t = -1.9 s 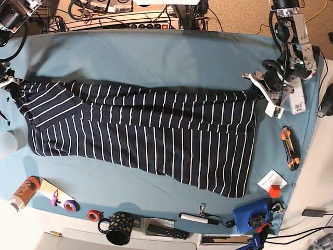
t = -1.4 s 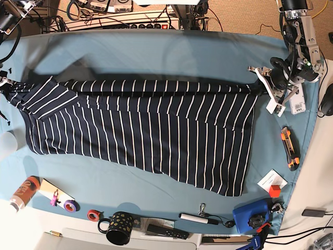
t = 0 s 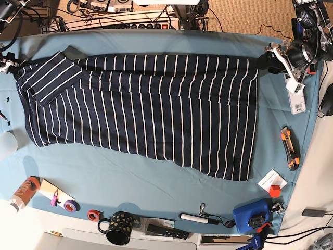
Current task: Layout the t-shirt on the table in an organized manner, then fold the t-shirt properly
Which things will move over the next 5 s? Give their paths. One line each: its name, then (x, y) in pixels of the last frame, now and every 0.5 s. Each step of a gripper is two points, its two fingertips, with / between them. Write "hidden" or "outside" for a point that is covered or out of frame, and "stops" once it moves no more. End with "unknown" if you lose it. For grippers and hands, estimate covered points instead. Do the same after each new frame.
robot's left gripper: (270, 73)/(259, 70) (294, 83)/(282, 80) (300, 87)/(289, 83) (302, 88)/(290, 85) (302, 88)/(290, 85) (302, 88)/(290, 85) (301, 87)/(290, 84) (285, 90)/(274, 84) (251, 105)/(239, 95) (249, 111)/(238, 101) (248, 114)/(237, 103)
robot's right gripper: (20, 66)/(14, 64) (15, 78)/(9, 76) (29, 89)/(23, 88) (34, 80)/(28, 79) (45, 77)/(45, 77) (44, 99)/(43, 99) (46, 133)/(45, 133) (46, 132)/(45, 132) (33, 116)/(32, 116) (33, 106)/(32, 105) (33, 105)/(32, 105)

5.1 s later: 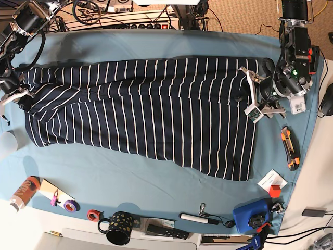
robot's left gripper: (248, 113)/(237, 102) (247, 110)/(244, 107) (261, 120)/(260, 120) (259, 122)/(258, 122) (268, 124)/(257, 120) (263, 120)/(253, 116) (305, 110)/(294, 107) (285, 81)/(275, 79) (275, 88)/(266, 87) (267, 82)/(258, 81) (265, 82)/(256, 82)
robot's right gripper: (33, 105)/(32, 105) (33, 106)/(32, 105) (33, 106)/(32, 105) (31, 106)/(30, 105) (25, 112)/(24, 112) (34, 118)/(28, 116) (1, 95)/outside (16, 68)/(12, 63) (27, 78)/(22, 74) (31, 79)/(26, 76) (30, 80)/(25, 77)

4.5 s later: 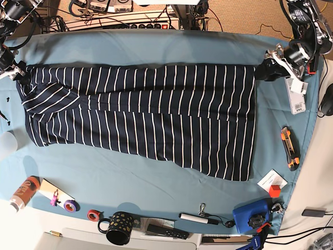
navy white-striped t-shirt: (146, 115) (146, 115) (146, 115) (146, 115) (152, 109) (158, 103) (161, 101) stops
robot's left gripper: (267, 82)/(258, 81) (265, 82)/(256, 82) (238, 84)/(228, 83) (238, 84)/(230, 83) (240, 77)/(239, 77) (259, 70)/(258, 70) (266, 73)/(255, 71) (280, 80)/(270, 78) (290, 121)/(279, 119) stops
robot's right gripper: (31, 79)/(26, 76) (30, 80)/(25, 77) (28, 80)/(23, 76) (30, 78)/(24, 74) (30, 72)/(29, 72) (30, 63)/(29, 63) (32, 67)/(28, 64) (27, 91)/(25, 88) (33, 131)/(27, 129) (62, 118)/(54, 121) (52, 123)/(51, 123)

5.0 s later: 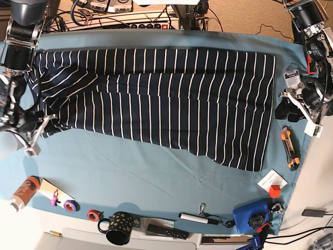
navy white-striped t-shirt: (161, 101) (166, 100) (171, 99) (170, 99) (169, 100) (165, 105) (160, 110) (165, 109) (168, 108) (167, 109) (163, 112)
robot's left gripper: (290, 122)/(279, 120) (291, 122)/(279, 120) (291, 123)/(279, 121) (291, 123)/(279, 121) (291, 123)/(279, 121) (291, 123)/(279, 121) (291, 123)/(279, 121) (291, 123)/(279, 121) (299, 123)/(288, 122) stops
robot's right gripper: (52, 123)/(51, 123) (51, 96)/(50, 96) (56, 64)/(48, 68) (39, 97)/(30, 102) (49, 96)/(43, 95) (64, 97)/(63, 97) (51, 150)/(50, 150) (63, 130)/(62, 130) (75, 94)/(74, 95) (64, 136)/(63, 137) (60, 139)/(59, 140)

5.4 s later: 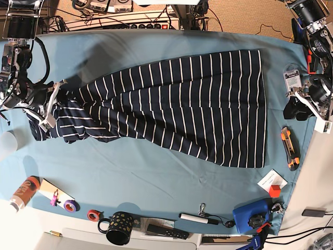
navy white-striped t-shirt: (165, 110) (165, 110) (166, 110) (158, 118) (152, 123) stops
robot's left gripper: (299, 121)/(288, 120) (299, 121)/(288, 120) (299, 121)/(288, 120) (299, 121)/(288, 120) (287, 121)/(276, 120) (237, 105)/(227, 99) (239, 101)/(230, 97) (274, 105)/(265, 102) stops
robot's right gripper: (65, 97)/(64, 97) (52, 141)/(44, 145) (82, 128)/(75, 130) (78, 161)/(77, 161) (55, 224)/(54, 224) (62, 216)/(52, 216) (47, 212)/(37, 212) (5, 142)/outside (27, 110)/(20, 107) (44, 110)/(38, 106) (47, 116)/(43, 113)

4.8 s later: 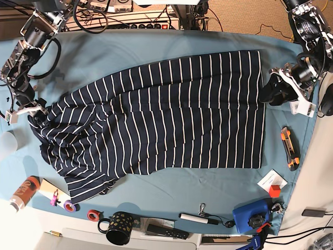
navy white-striped t-shirt: (150, 123) (150, 123) (145, 121) (135, 112) (132, 108) (132, 108) (132, 108) (132, 108) (135, 108) (137, 107) (139, 104)
robot's right gripper: (47, 118)/(41, 113) (45, 113)/(45, 113) (33, 91)/(33, 90) (29, 47)/(28, 47) (31, 41)/(31, 41) (9, 70)/(6, 68) (11, 132)/(6, 131) (54, 128)/(48, 128) (57, 123)/(57, 124) (57, 102)/(57, 102) (60, 82)/(57, 84)

